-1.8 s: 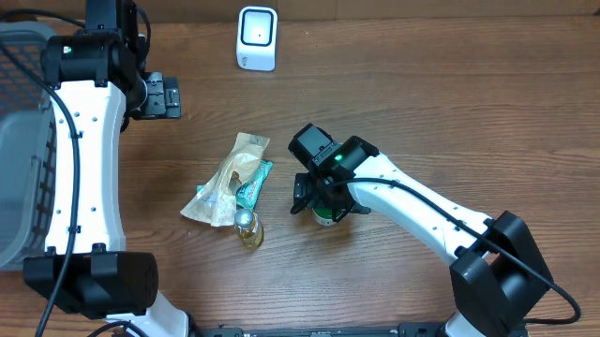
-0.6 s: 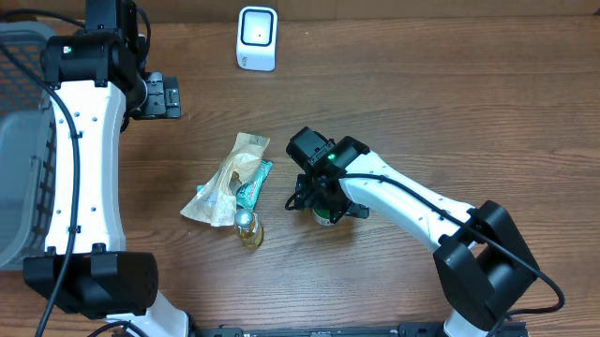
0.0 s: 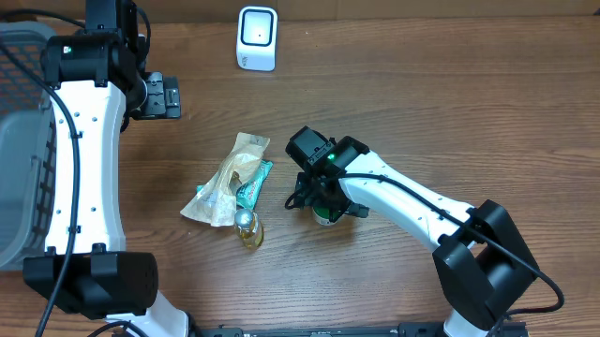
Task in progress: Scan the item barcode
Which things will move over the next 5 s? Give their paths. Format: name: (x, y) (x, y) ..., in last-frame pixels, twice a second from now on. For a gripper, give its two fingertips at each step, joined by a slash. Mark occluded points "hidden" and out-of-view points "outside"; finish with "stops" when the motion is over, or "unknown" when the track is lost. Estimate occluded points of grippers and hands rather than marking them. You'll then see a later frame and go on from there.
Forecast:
white jar with green lid: (325, 209) (325, 209) (325, 209) (326, 209) (328, 211) (336, 207) (328, 212) (308, 226) stops
robot's right gripper: (308, 201)/(352, 207) (309, 202)/(352, 208) (310, 206)/(352, 212) (316, 207)/(349, 211) (318, 207)/(347, 211) (334, 204)/(362, 208) (303, 209)/(329, 219) (293, 221)/(318, 235) stops

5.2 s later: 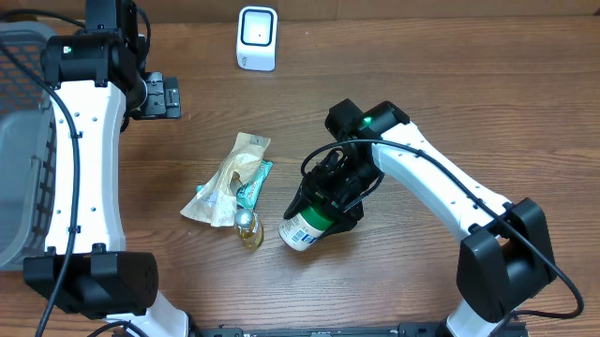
white jar with green lid: (307, 226) (306, 225) (304, 222) (302, 220) (302, 221) (306, 216) (328, 169) (351, 77) (329, 19) (295, 4) (278, 6)
robot's right gripper: (292, 221)/(316, 235) (291, 220)/(316, 235) (288, 216)/(313, 230) (287, 214)/(311, 228) (287, 214)/(311, 228) (288, 216)/(312, 231) (321, 175)/(347, 177) (355, 64)/(388, 61) (315, 23)/(345, 17) outside (274, 6)/(296, 0)

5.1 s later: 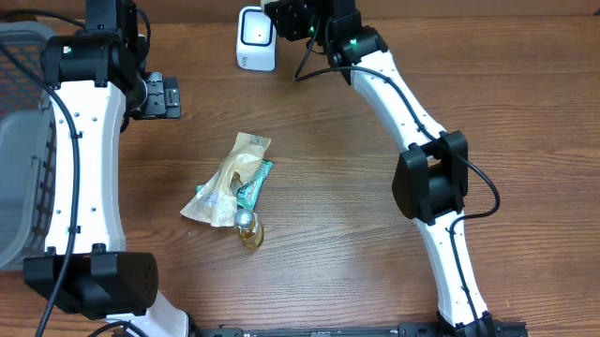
white jar with green lid: (276, 7) (262, 9) (257, 16) (269, 29) (346, 69) (424, 110) (470, 141) (497, 165) (508, 174) stops
robot's right gripper: (273, 10)/(295, 4) (255, 19)/(278, 12) (239, 23)/(262, 10) (250, 35)/(272, 24) (274, 30)/(299, 22) (411, 94)/(438, 100) (484, 157)/(506, 171) (489, 160)/(524, 189) (508, 129)/(547, 160) (441, 88)/(491, 109) (310, 152)/(364, 148)

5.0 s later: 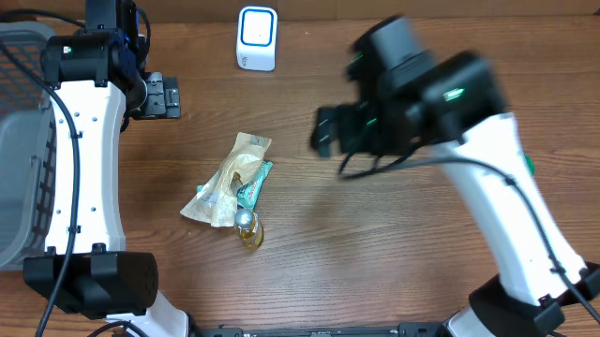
small yellow bottle with silver cap: (248, 229) (248, 229) hidden hidden hidden hidden (314, 197) stops
robot's right gripper: (310, 152)/(364, 148) (234, 215)/(282, 198) (225, 227)/(272, 214) (242, 222)/(273, 215) (254, 224)/(273, 221) (297, 201)/(314, 199) (309, 189)/(327, 188) (296, 194)/(343, 193) (310, 153)/(360, 154) (390, 165)/(390, 165) (365, 207)/(365, 207)

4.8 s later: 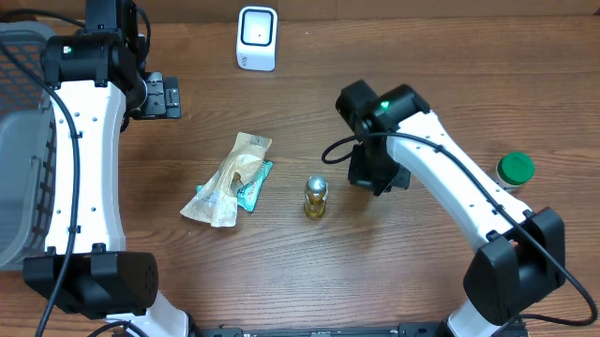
small yellow bottle with silver cap: (316, 198) (316, 198) hidden hidden hidden (300, 204) stops
robot's right gripper: (375, 190)/(375, 190) (337, 215)/(337, 215) (315, 229)/(315, 229) (305, 232)/(305, 232) (308, 234)/(308, 234) (342, 213)/(342, 213) (328, 165)/(368, 160) (304, 200)/(333, 178) (292, 206)/(313, 181) (295, 201)/(307, 186) (297, 197)/(304, 189)

